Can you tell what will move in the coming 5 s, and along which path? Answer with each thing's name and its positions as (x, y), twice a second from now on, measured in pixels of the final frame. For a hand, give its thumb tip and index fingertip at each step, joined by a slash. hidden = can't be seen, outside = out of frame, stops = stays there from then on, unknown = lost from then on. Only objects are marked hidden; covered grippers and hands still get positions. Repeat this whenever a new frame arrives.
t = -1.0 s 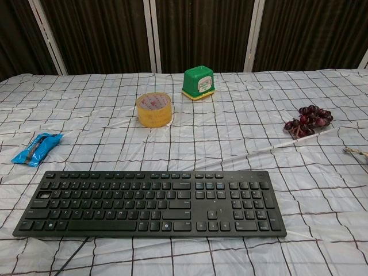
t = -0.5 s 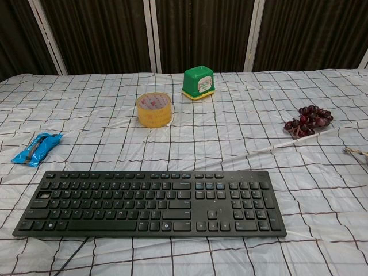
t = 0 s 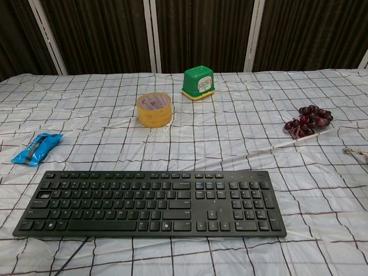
right robot hand: outside (367, 210)/(346, 167) (367, 246)/(329, 196) (358, 256)/(307, 202) (334, 254)/(284, 199) (311, 245)/(265, 193) (291, 237)/(249, 187) (271, 236)/(233, 187) (267, 239)/(231, 195) (263, 239)/(229, 195) (271, 209)/(239, 171)

